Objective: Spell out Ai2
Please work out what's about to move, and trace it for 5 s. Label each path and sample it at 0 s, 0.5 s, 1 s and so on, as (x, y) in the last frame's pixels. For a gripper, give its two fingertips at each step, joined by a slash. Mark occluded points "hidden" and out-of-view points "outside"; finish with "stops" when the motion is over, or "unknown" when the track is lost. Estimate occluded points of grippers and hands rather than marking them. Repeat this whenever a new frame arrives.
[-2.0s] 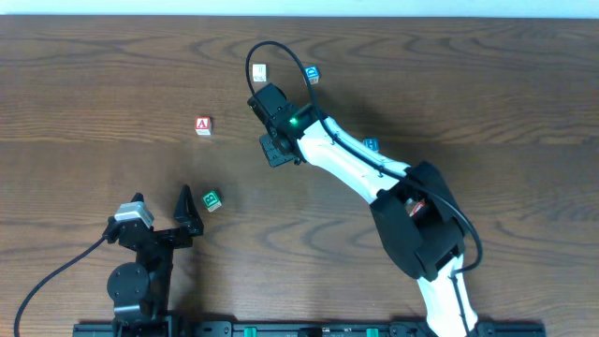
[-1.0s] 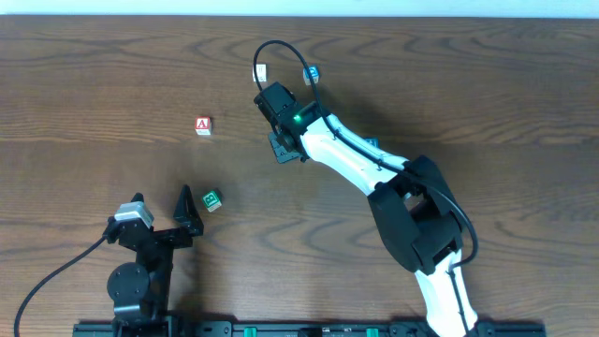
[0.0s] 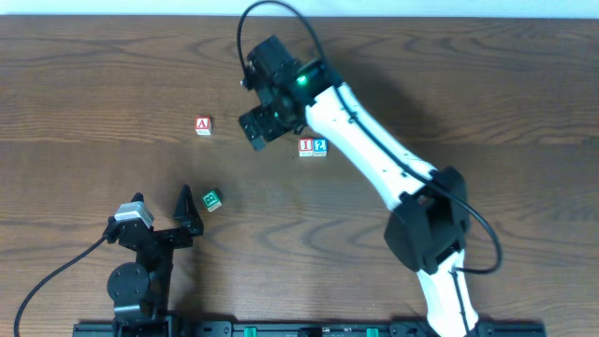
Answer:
robot's left gripper: (140, 194)/(185, 187) (140, 194)/(184, 187) (146, 189)/(186, 184) (134, 146)/(178, 134) (144, 92)/(186, 82) (170, 98)/(208, 89) (172, 109)/(210, 102) (172, 116)/(209, 113) (187, 124)/(220, 124) (189, 124)/(216, 124) (190, 126)/(212, 125)
robot's right gripper: (251, 138)/(289, 117) (322, 142)/(368, 118) (346, 165)/(396, 142) (340, 120)/(392, 101) (351, 114)/(404, 98) (353, 121)/(405, 105) (351, 122)/(403, 106) (351, 127)/(402, 111) (352, 130)/(403, 115) stops

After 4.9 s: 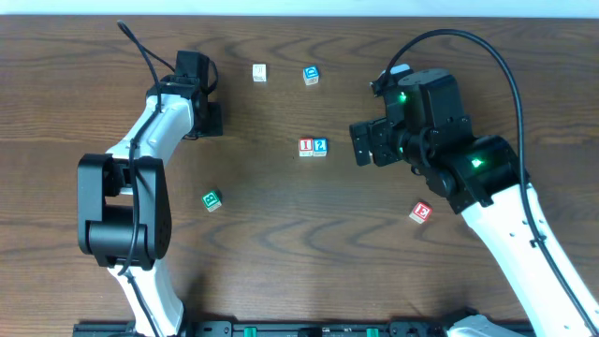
robot's left gripper: (190, 126)/(212, 125) (193, 126)/(212, 125) (194, 126)/(213, 125) (197, 127)/(210, 126) (198, 127)/(210, 126) (203, 130)/(213, 129) (245, 126)/(256, 126) (273, 133)/(284, 132) (273, 145)/(284, 145) (277, 148)/(288, 148) (280, 150)/(290, 150)
robot's right gripper: (353, 132)/(403, 116) (353, 132)/(403, 116) (353, 133)/(403, 116) (353, 134)/(403, 116) (353, 134)/(403, 116) (354, 124)/(405, 106) (409, 97)/(465, 90) (436, 91)/(491, 91) (435, 91)/(489, 91) (434, 96)/(487, 97) (434, 97)/(487, 97)

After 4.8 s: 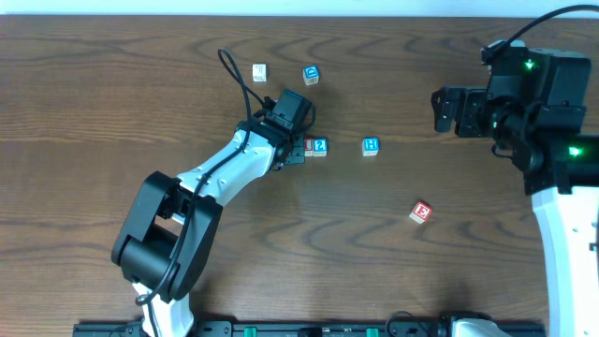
robot's left gripper: (280, 150)/(290, 150) (278, 150)/(292, 149) (280, 148)/(293, 147) (283, 139)/(291, 139) (274, 139)/(275, 139) (276, 149)/(277, 149) (270, 141)/(271, 141) (277, 140)/(277, 140) (279, 140)/(280, 140) (279, 144)/(279, 143) (283, 145)/(284, 145)

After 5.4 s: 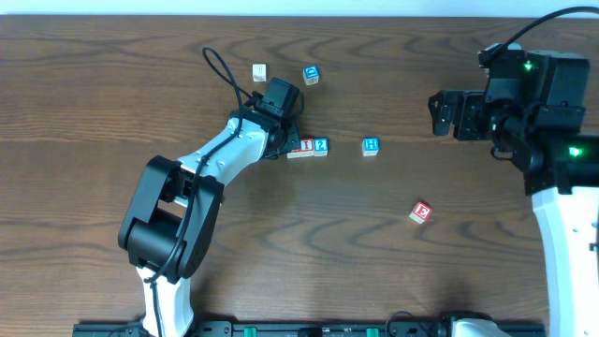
robot's left gripper: (283, 142)/(283, 142) (284, 139)/(285, 139) (250, 127)/(254, 126) (148, 103)/(206, 89) (116, 134)/(179, 118) (87, 164)/(155, 150) (87, 213)/(146, 200) (127, 219)/(178, 212) (139, 221)/(187, 216) (146, 219)/(192, 215) (146, 219)/(192, 215)
robot's right gripper: (431, 101)/(484, 101) (431, 101)/(484, 101) (432, 94)/(485, 94) (464, 116)/(533, 109) (472, 131)/(544, 122) stops

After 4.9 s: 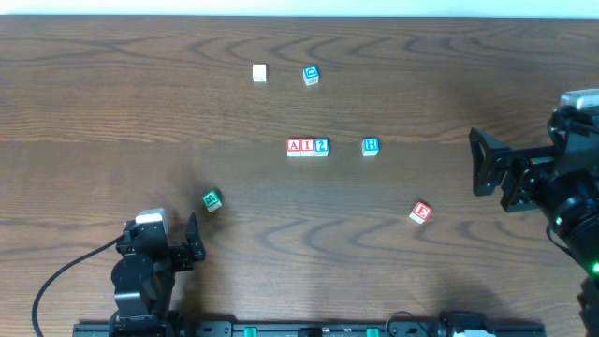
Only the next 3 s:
robot's right gripper: (472, 131)/(544, 122) (475, 139)/(548, 132) (436, 199)/(494, 191) (415, 222)/(464, 216) (409, 225)/(454, 223) stops

